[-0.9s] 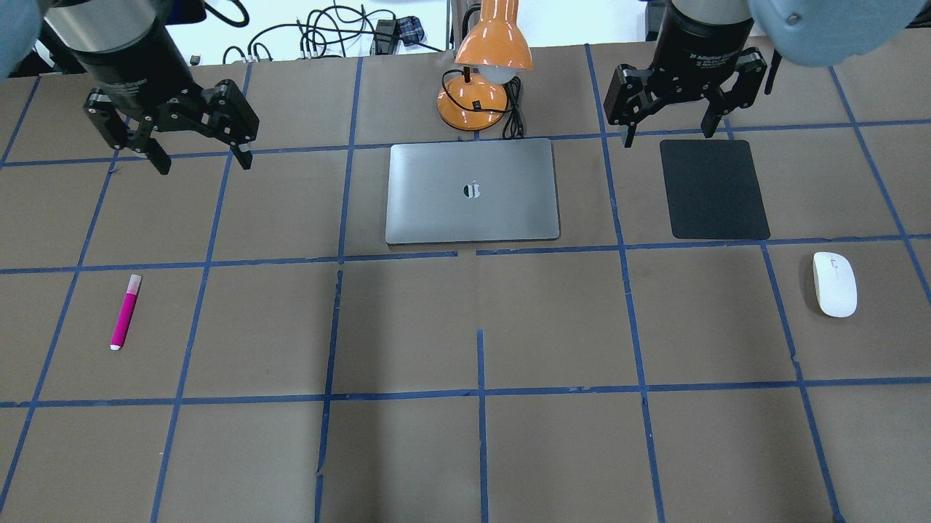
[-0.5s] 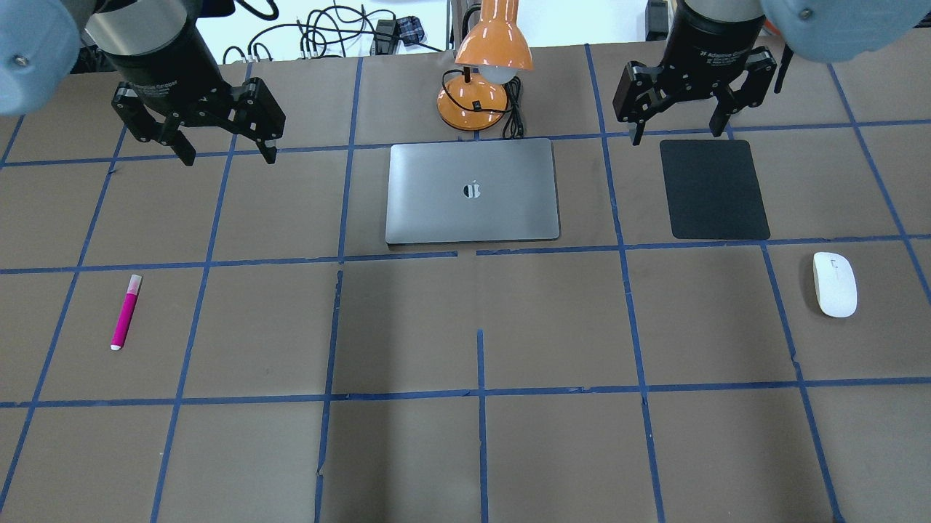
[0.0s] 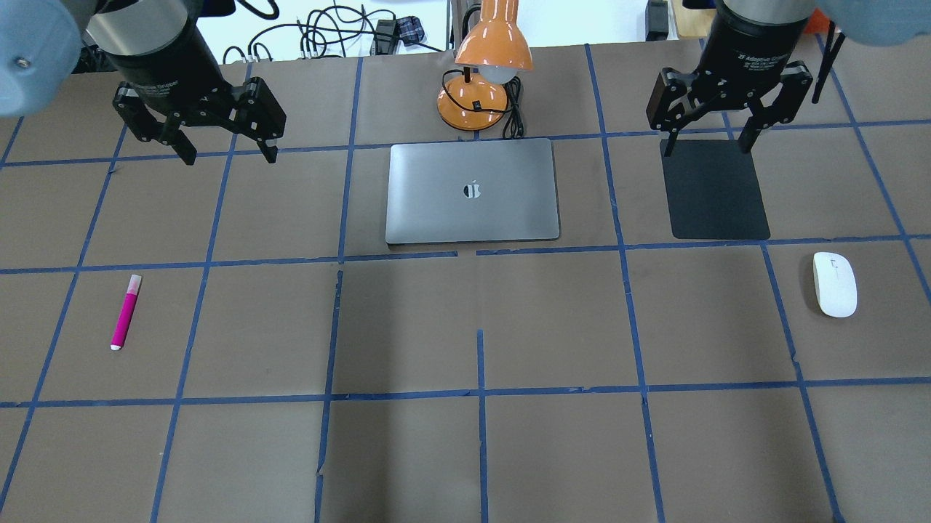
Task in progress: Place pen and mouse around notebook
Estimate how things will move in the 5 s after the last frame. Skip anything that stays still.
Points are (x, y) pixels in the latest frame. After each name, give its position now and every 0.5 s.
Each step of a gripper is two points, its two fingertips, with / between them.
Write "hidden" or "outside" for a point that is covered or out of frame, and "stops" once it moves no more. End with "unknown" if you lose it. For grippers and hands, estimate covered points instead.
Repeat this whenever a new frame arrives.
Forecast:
pink pen: (125, 311) (125, 311) (125, 311) (125, 311) (125, 311) (124, 311) (122, 310) (149, 290) (196, 264) (308, 250) (373, 267)
white computer mouse: (835, 283) (835, 283) (835, 283) (835, 283) (835, 283) (838, 281) (843, 275) (798, 229) (745, 181) (721, 172) (718, 173)
robot's left gripper: (196, 159)/(270, 158) (190, 157)/(265, 155) (131, 174)/(202, 169) (100, 246)/(156, 245) (95, 298)/(145, 300) (98, 309)/(143, 313) (119, 314)/(134, 315) (137, 299)/(146, 298) (209, 264)/(219, 260) (313, 256)/(320, 248) (409, 276)/(412, 268)
robot's right gripper: (672, 155)/(741, 153) (725, 165)/(797, 164) (808, 222)/(871, 224) (812, 257)/(872, 258) (808, 272)/(864, 272) (812, 282)/(865, 281) (818, 283)/(855, 282) (788, 231)/(825, 229) (712, 171)/(746, 168) (700, 172)/(736, 170) (692, 164)/(743, 160)

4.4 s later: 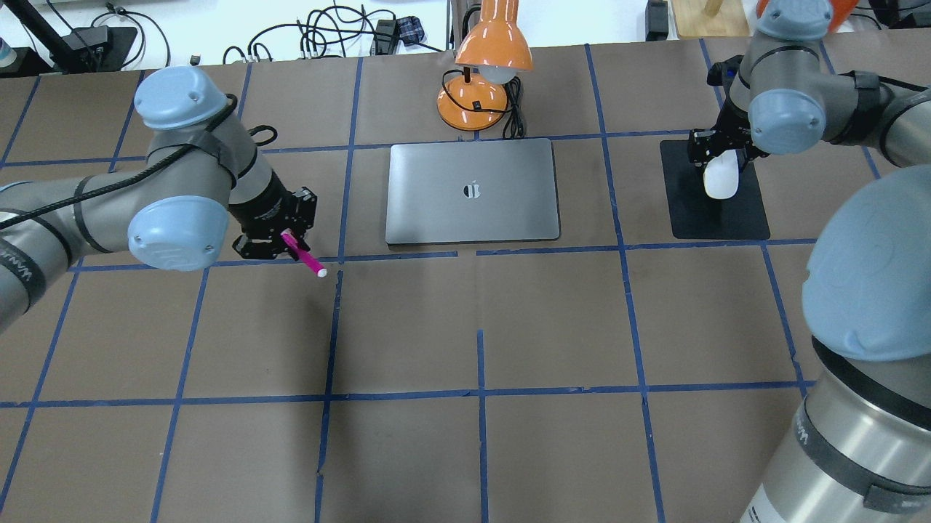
pink pen: (295, 247) (360, 263) (424, 280) (468, 297) (472, 315) stops
robot's left gripper: (293, 257)/(301, 250) (394, 272)/(397, 263) (456, 290)/(457, 281) (475, 311)/(478, 292) (436, 291)/(464, 245) (291, 228)/(356, 197) (215, 185)/(287, 173) (207, 174)/(279, 163) stops
robot's right gripper: (702, 170)/(736, 168) (693, 168)/(744, 165) (664, 158)/(722, 150) (647, 163)/(717, 157) (637, 162)/(710, 156) (610, 166)/(682, 156) (619, 165)/(690, 157) (625, 159)/(697, 153) stops

